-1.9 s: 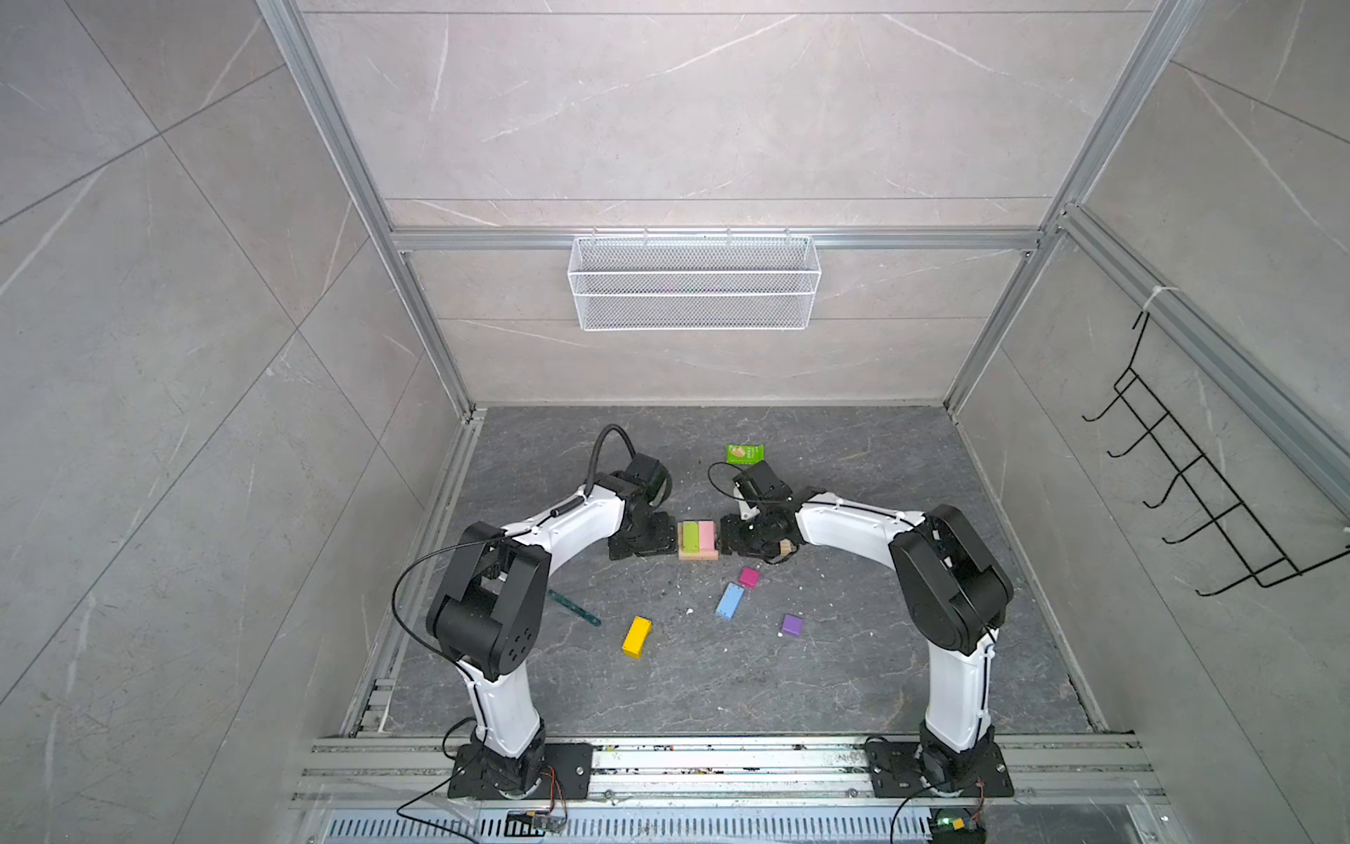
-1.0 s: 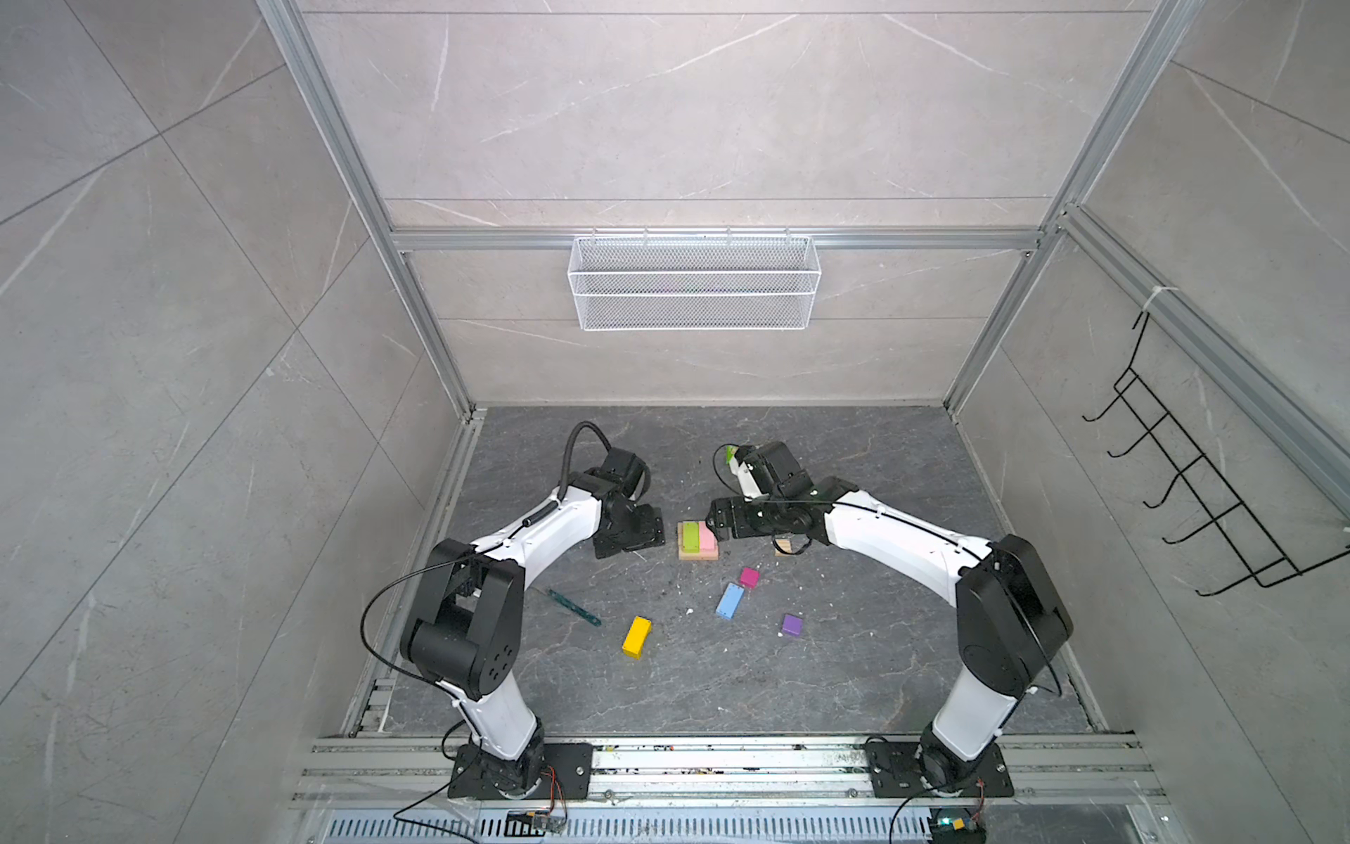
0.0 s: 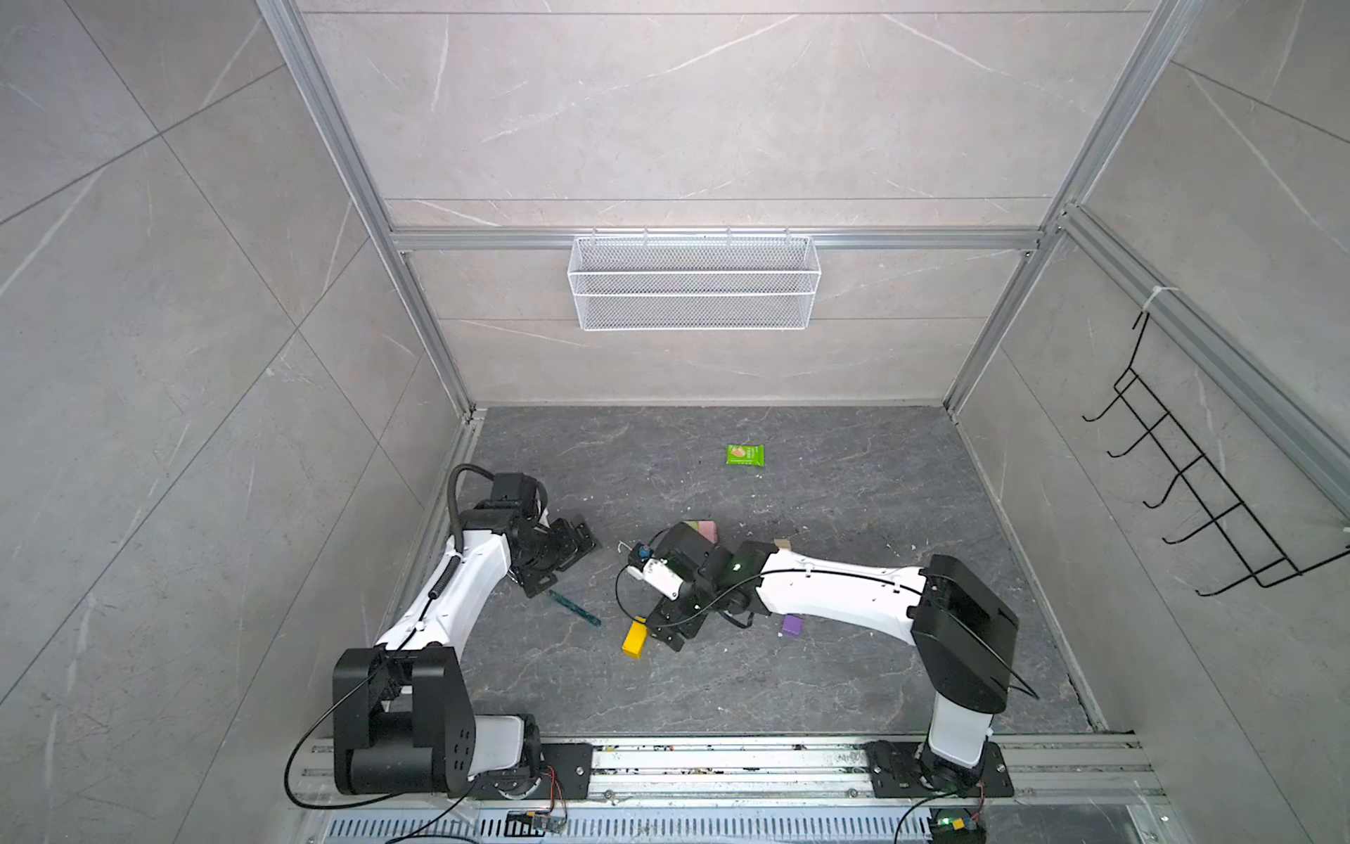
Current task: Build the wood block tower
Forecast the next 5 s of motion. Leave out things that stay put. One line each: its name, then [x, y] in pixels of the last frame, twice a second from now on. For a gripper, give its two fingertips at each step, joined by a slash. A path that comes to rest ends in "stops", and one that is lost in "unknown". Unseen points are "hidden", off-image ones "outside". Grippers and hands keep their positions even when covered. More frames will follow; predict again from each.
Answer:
robot's left gripper: [560, 578]/[601, 546] [558, 579]/[598, 547] [557, 584]/[597, 552] [560, 583]/[599, 552] [583, 568]/[625, 546] [605, 556]/[647, 543] stops
robot's right gripper: [651, 633]/[679, 589] [625, 655]/[646, 610] [627, 652]/[644, 619] [636, 638]/[650, 617] [668, 561]/[690, 552] [681, 540]/[703, 538] [685, 525]/[708, 525] stops

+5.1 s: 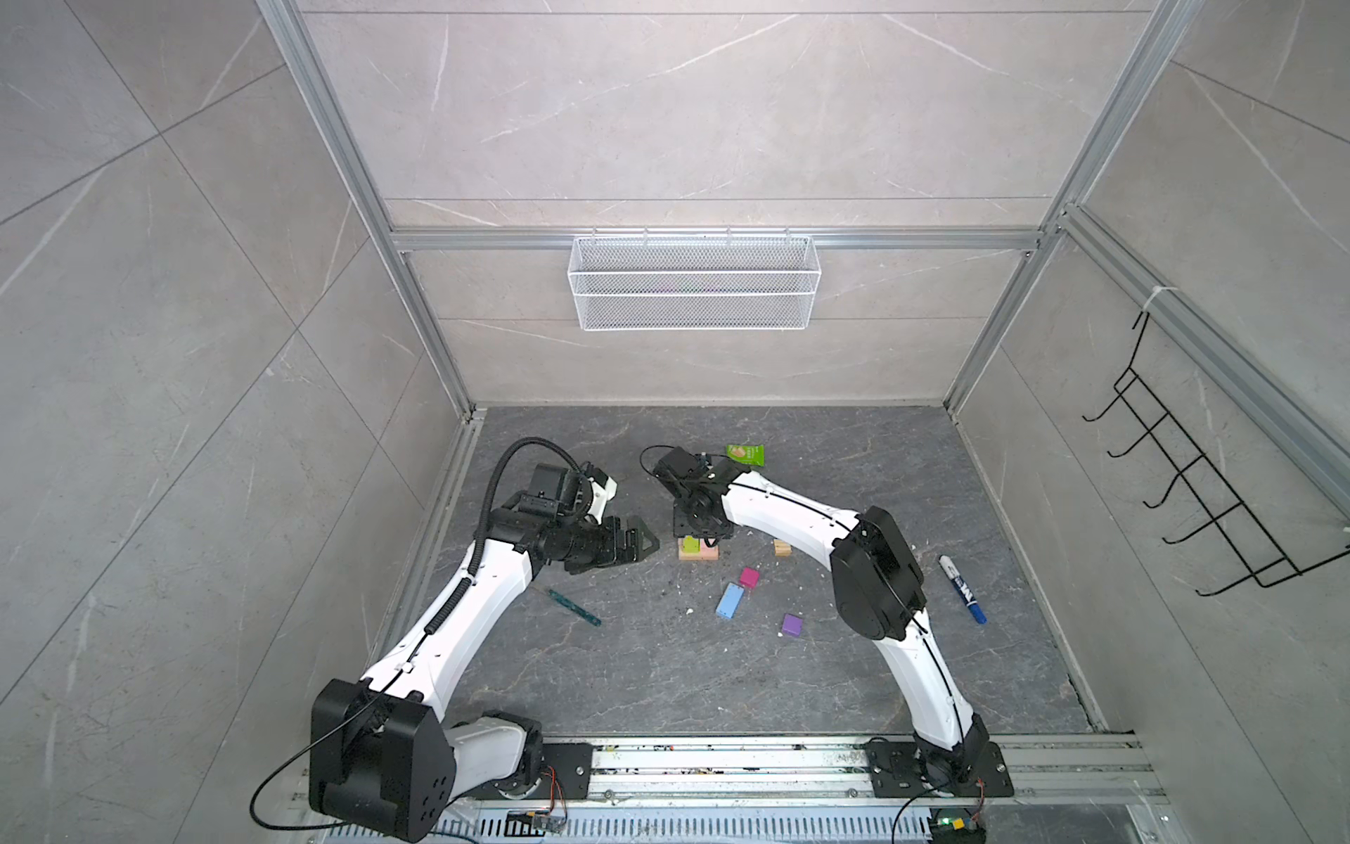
robot's left gripper: [614, 555]/[657, 545] [614, 555]/[657, 546] [614, 555]/[657, 546] [614, 555]/[657, 546] [614, 555]/[657, 546] [614, 555]/[658, 546] [615, 555]/[658, 546] [615, 555]/[658, 546] [615, 555]/[658, 546] [614, 556]/[659, 548] [630, 575]/[677, 570]
robot's right gripper: [690, 526]/[712, 526] [686, 526]/[714, 526] [679, 526]/[721, 526] [678, 525]/[719, 525] [679, 529]/[718, 529] [680, 531]/[716, 530] [683, 530]/[713, 530] [685, 530]/[711, 530] [678, 531]/[719, 530] [682, 513]/[731, 509] [712, 551]/[760, 540]

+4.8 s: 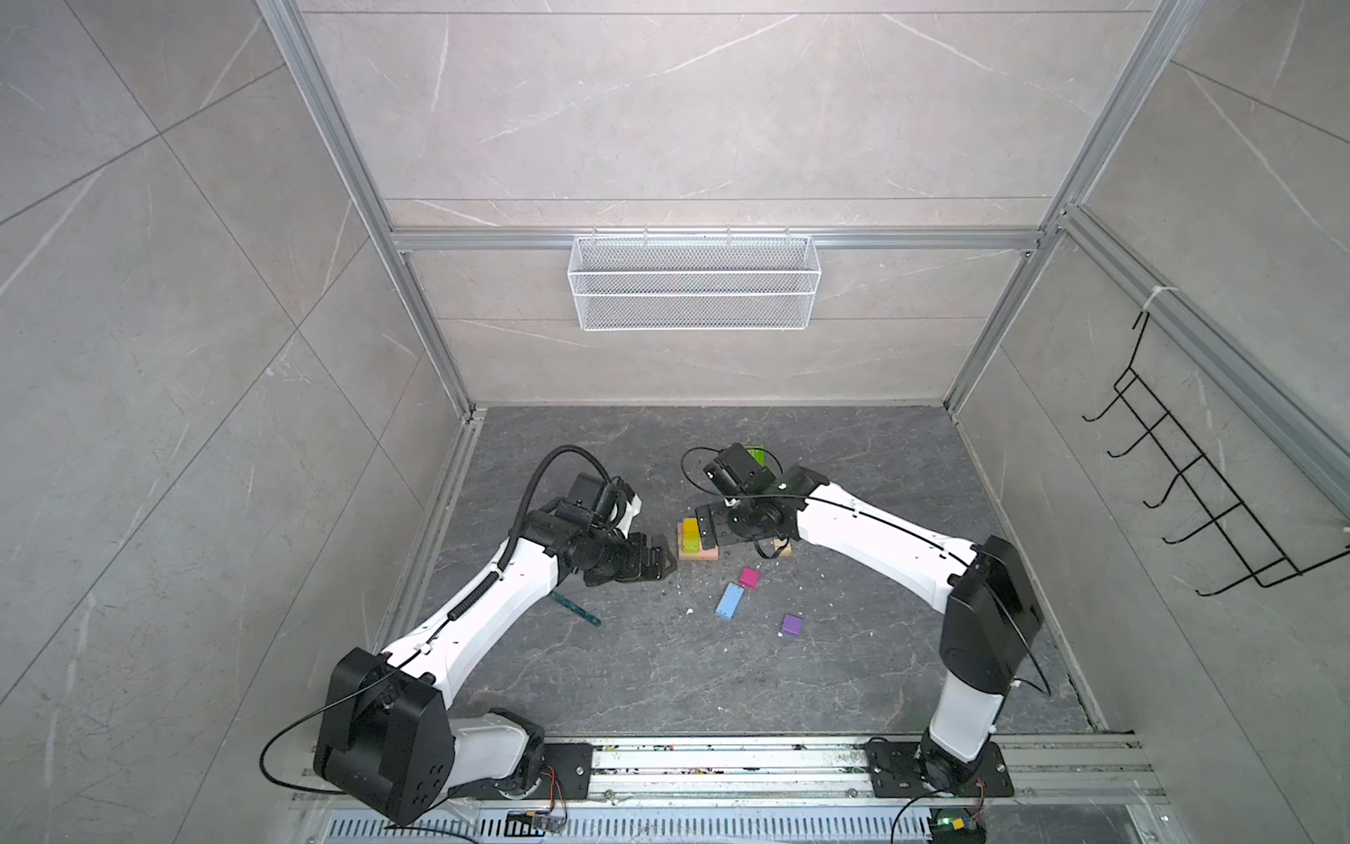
robot's left gripper: [627, 571]/[674, 566] [620, 572]/[669, 565] [617, 558]/[667, 550] [615, 556]/[666, 545] [609, 560]/[660, 549] [615, 565]/[666, 554] [662, 576]/[712, 577] [696, 579]/[742, 588] [701, 586]/[742, 596] stops
robot's right gripper: [704, 531]/[753, 521] [726, 601]/[772, 588] [703, 621]/[747, 606] [692, 634]/[735, 619] [674, 627]/[717, 614] [690, 600]/[736, 587] [737, 586]/[783, 575] [755, 575]/[800, 569] [765, 568]/[808, 566] stops

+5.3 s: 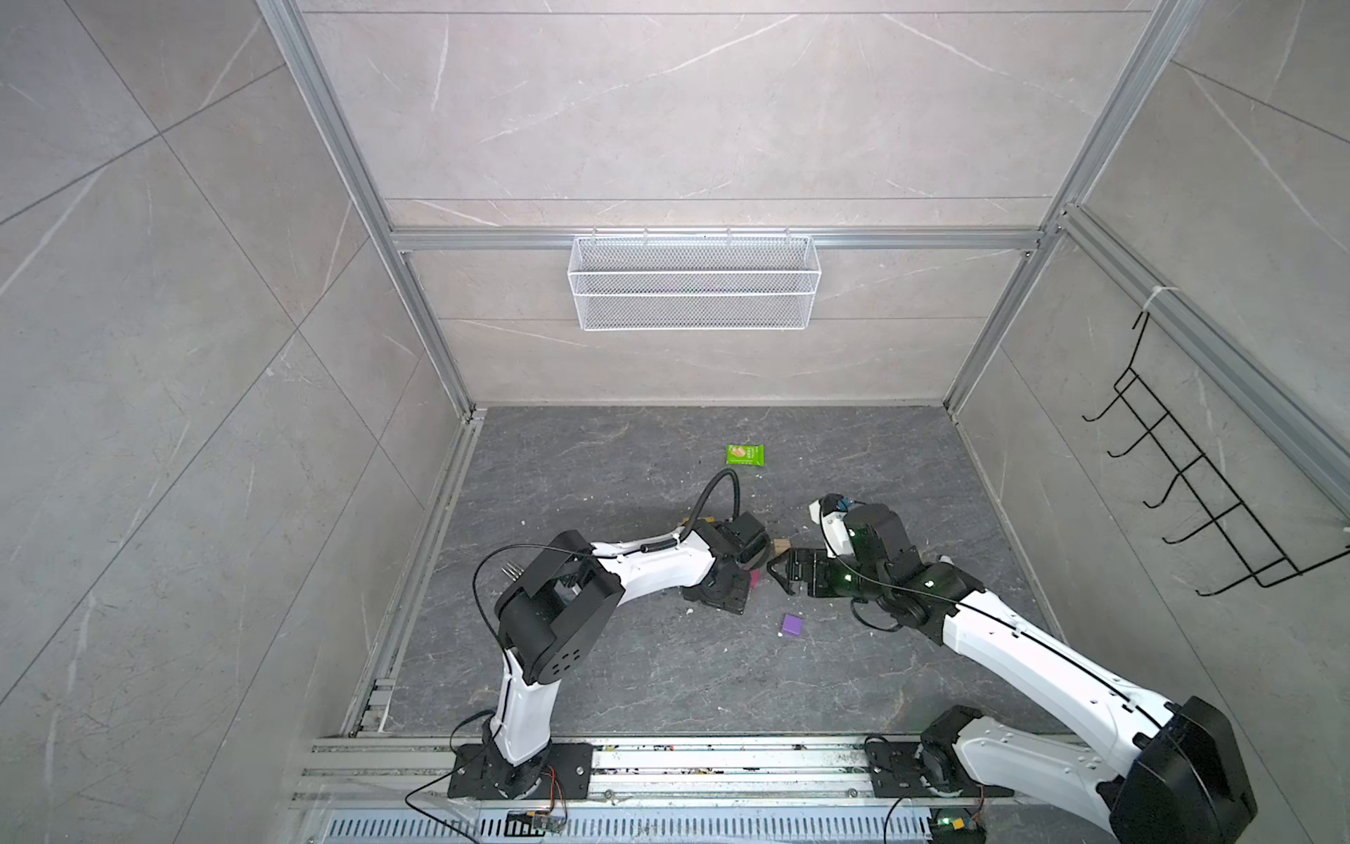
robot's left gripper: [706, 595]/[735, 603] [705, 590]/[736, 598] [704, 557]/[736, 563] [681, 518]/[713, 520] stops

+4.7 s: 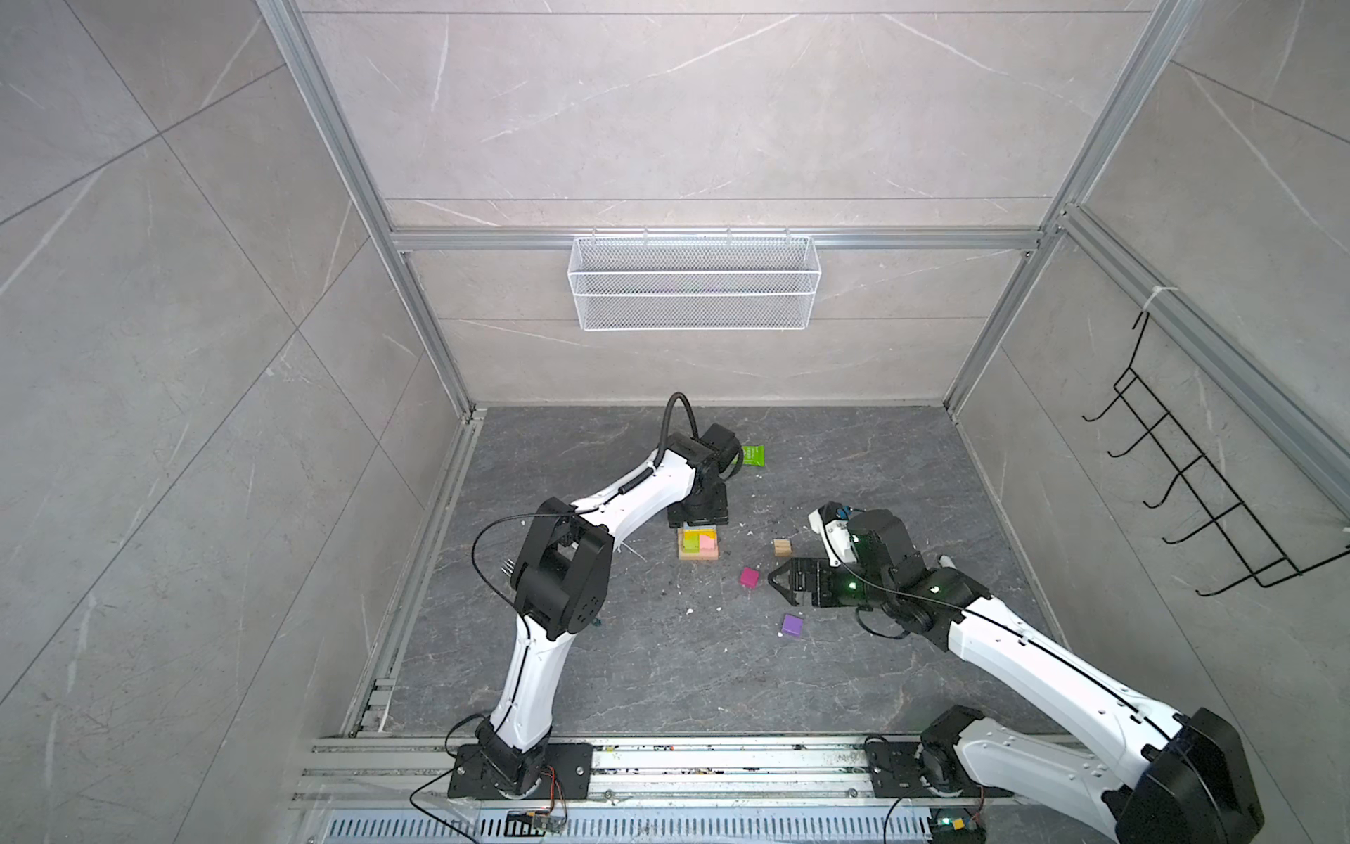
robot's left gripper: [686, 523]/[715, 521] [683, 523]/[718, 521] [677, 524]/[723, 521] [679, 511]/[726, 511] [709, 541]/[750, 552] [729, 562]/[762, 572] [739, 569]/[763, 578] stops

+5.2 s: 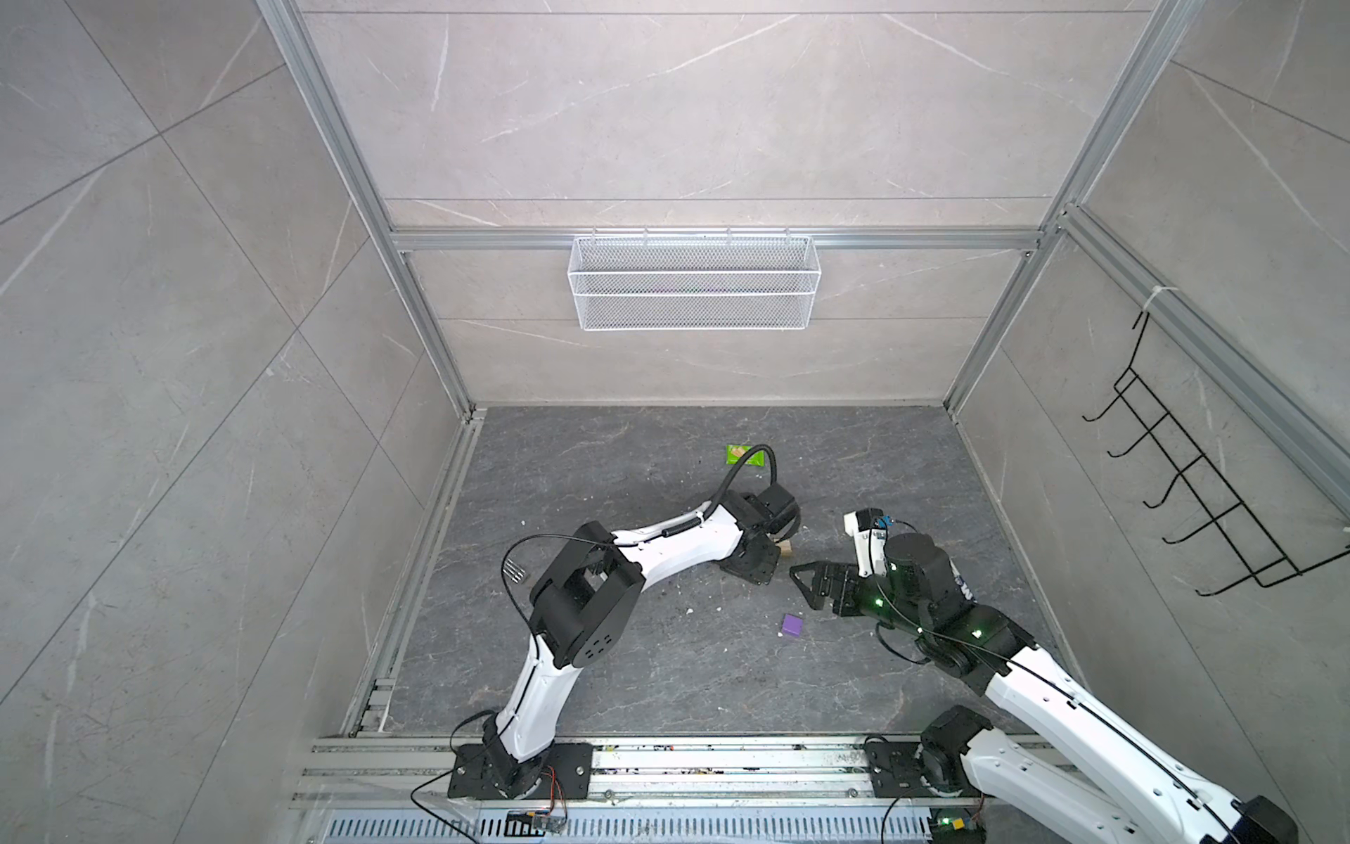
robot's left gripper: [742, 567]/[757, 573] [741, 541]/[757, 546] [709, 523]/[725, 524] [700, 502]/[716, 501] [695, 507]/[710, 507] [696, 508]/[712, 507] [692, 514]/[707, 513] stops

